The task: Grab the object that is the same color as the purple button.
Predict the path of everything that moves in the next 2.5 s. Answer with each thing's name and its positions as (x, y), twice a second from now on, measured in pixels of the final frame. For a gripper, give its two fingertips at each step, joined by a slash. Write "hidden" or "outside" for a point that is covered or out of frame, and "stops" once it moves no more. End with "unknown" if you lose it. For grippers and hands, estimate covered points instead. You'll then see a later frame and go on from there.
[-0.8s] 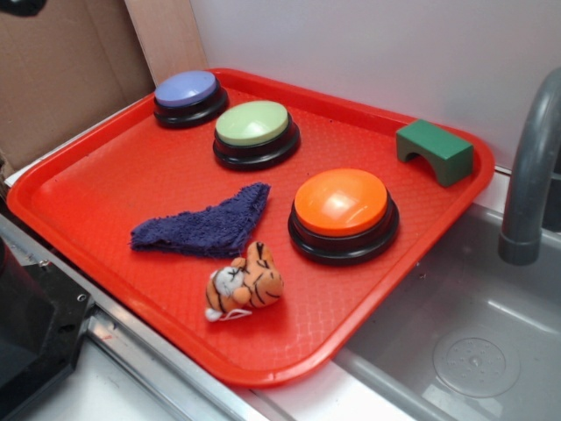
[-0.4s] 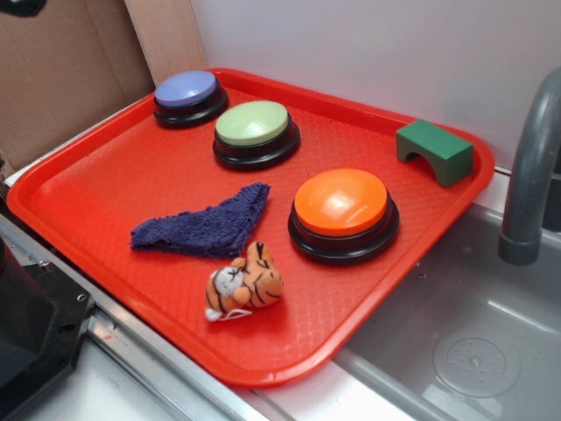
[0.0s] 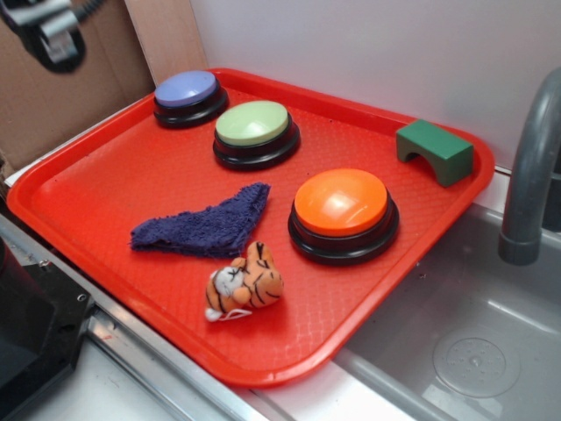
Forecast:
robot's right gripper: (52, 43)/(82, 69) (144, 126)/(148, 171) (174, 184)/(174, 233) (187, 220)/(186, 270) (182, 232)/(184, 265) (180, 214)/(183, 231)

